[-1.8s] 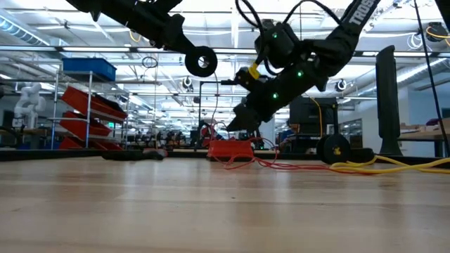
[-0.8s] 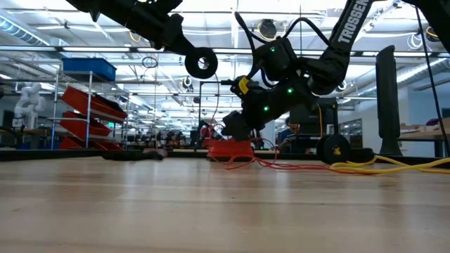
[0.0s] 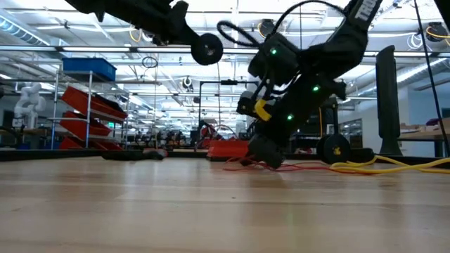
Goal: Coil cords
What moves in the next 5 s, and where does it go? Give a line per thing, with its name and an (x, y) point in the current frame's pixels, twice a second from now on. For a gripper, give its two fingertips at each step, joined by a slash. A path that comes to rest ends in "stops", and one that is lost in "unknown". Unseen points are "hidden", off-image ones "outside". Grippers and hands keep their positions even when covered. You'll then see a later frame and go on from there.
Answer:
black spool: (207, 49) (212, 34) (211, 30) (211, 28) (212, 26) (214, 24) (216, 20) (217, 17) (219, 13) stops
thin red cord: (274, 157) (286, 155) (310, 155) (309, 155) (306, 155) (299, 156) stops
robot's left gripper: (203, 43)/(203, 43) (207, 33)/(207, 33) (206, 29)/(206, 29) (205, 29)/(205, 29) (206, 28)/(206, 28) (208, 24)/(208, 24) (212, 14)/(212, 14) stops
robot's right gripper: (249, 170)/(249, 170) (278, 166)/(278, 166) (323, 168)/(323, 168) (376, 112)/(375, 111) (347, 77)/(341, 78) (260, 85)/(265, 82) (238, 84)/(242, 85) (235, 81)/(239, 82) (233, 76)/(236, 77) (232, 92)/(235, 93) (235, 88)/(239, 89)

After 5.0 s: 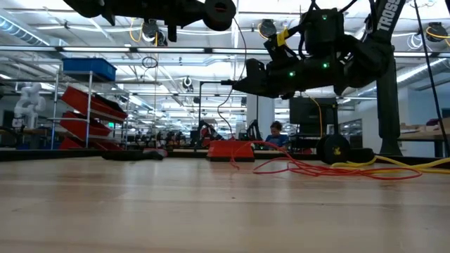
black spool: (219, 13) (227, 22) (227, 23) (226, 25) (226, 25) (228, 26) (235, 33) (241, 41) (247, 55) (248, 69) (247, 76)
robot's left gripper: (213, 12)/(213, 12) (222, 21)/(222, 21) (221, 22)/(221, 22) (221, 24)/(221, 24) (221, 23)/(221, 23) (221, 23)/(221, 23) (226, 38)/(226, 38) (236, 45)/(236, 45) (238, 49)/(238, 49) (243, 65)/(243, 65) (243, 66)/(243, 66)
robot's right gripper: (235, 88)/(239, 89) (234, 85)/(235, 85) (235, 97)/(239, 97) (246, 94)/(250, 94) (245, 91)/(248, 91) (245, 89)/(245, 89) (220, 90)/(220, 90) (213, 101)/(213, 101) (212, 97)/(212, 97) (212, 98)/(212, 98) (213, 106)/(213, 106)

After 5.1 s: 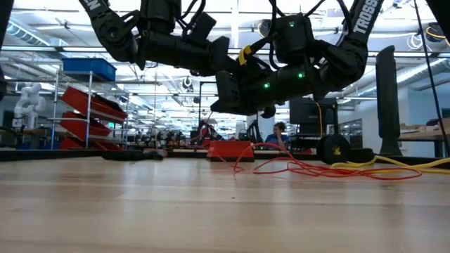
black spool: (247, 77) (244, 87) (245, 86) (247, 85) (249, 78) (251, 61) (254, 45) (255, 34) (256, 32) (258, 30) (258, 29)
robot's left gripper: (243, 68)/(243, 68) (236, 81)/(236, 81) (236, 80)/(236, 80) (235, 85)/(235, 85) (236, 66)/(236, 66) (236, 60)/(236, 60) (245, 35)/(245, 35) (247, 28)/(247, 28) (248, 28)/(248, 28) (249, 25)/(249, 25) (250, 24)/(250, 24)
robot's right gripper: (213, 108)/(213, 108) (218, 110)/(218, 110) (222, 105)/(222, 105) (221, 101)/(221, 101) (220, 111)/(220, 111) (246, 118)/(254, 115) (266, 88)/(272, 89) (253, 80)/(256, 81) (256, 95)/(258, 96) (257, 88)/(262, 89) (259, 81)/(262, 81)

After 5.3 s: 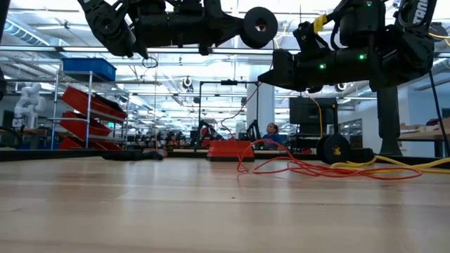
black spool: (258, 27) (256, 22) (255, 19) (255, 18) (255, 21) (248, 44) (245, 53) (246, 49) (246, 50) (245, 57) (244, 65)
robot's left gripper: (249, 23)/(249, 23) (246, 17)/(246, 17) (245, 14)/(245, 14) (245, 13)/(245, 13) (245, 16)/(245, 16) (242, 36)/(242, 36) (240, 44)/(240, 44) (241, 36)/(241, 36) (239, 43)/(239, 43) (238, 47)/(238, 47) (239, 51)/(239, 51)
robot's right gripper: (260, 80)/(261, 80) (260, 79)/(261, 79) (259, 80)/(260, 80) (251, 77)/(251, 77) (250, 77)/(250, 77) (238, 72)/(238, 72) (236, 74)/(236, 74) (240, 87)/(240, 87) (239, 82)/(239, 82) (238, 79)/(238, 79) (236, 68)/(236, 68)

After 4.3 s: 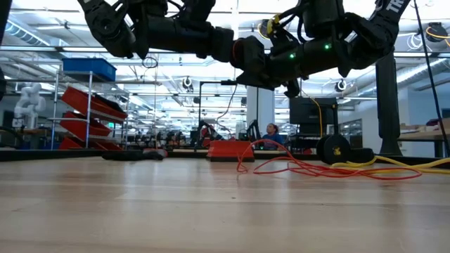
black spool: (245, 54) (244, 62) (243, 69) (244, 72) (246, 70) (249, 80) (251, 81) (252, 68) (252, 65) stops
robot's left gripper: (239, 44)/(239, 44) (238, 51)/(238, 51) (239, 59)/(239, 59) (239, 62)/(239, 62) (240, 60)/(240, 60) (242, 67)/(242, 67) (251, 69)/(251, 69) (248, 57)/(248, 57) (247, 56)/(247, 56) (248, 53)/(248, 53) (248, 51)/(248, 51)
robot's right gripper: (239, 81)/(239, 81) (236, 73)/(236, 73) (234, 66)/(234, 66) (231, 61)/(231, 61) (253, 95)/(256, 94) (265, 116)/(269, 113) (294, 64)/(296, 65) (281, 40)/(281, 43) (258, 43)/(258, 46) (257, 48)/(257, 50) (257, 49)/(257, 49)

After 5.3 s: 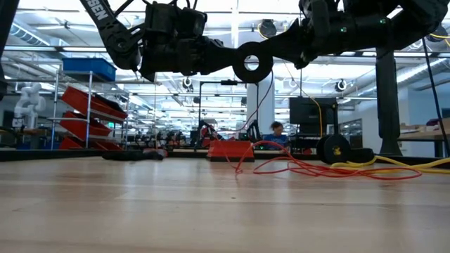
black spool: (252, 63) (254, 67) (256, 58) (258, 49) (258, 49) (258, 49) (258, 49) (258, 48) (257, 47) (257, 46) (262, 66)
robot's left gripper: (249, 51)/(249, 51) (246, 63)/(246, 62) (235, 67)/(236, 64) (234, 94)/(233, 92) (245, 115)/(245, 114) (245, 119)/(246, 119) (242, 124)/(243, 125) (240, 128)/(241, 129) (245, 125)/(246, 126) (241, 132)/(241, 132) (226, 110)/(226, 110)
robot's right gripper: (257, 50)/(257, 50) (258, 55)/(258, 55) (263, 43)/(263, 43) (264, 37)/(264, 37) (264, 38)/(264, 38) (263, 37)/(263, 37) (263, 38)/(263, 38) (263, 38)/(263, 38) (263, 34)/(263, 34) (263, 35)/(263, 35) (266, 53)/(266, 53)

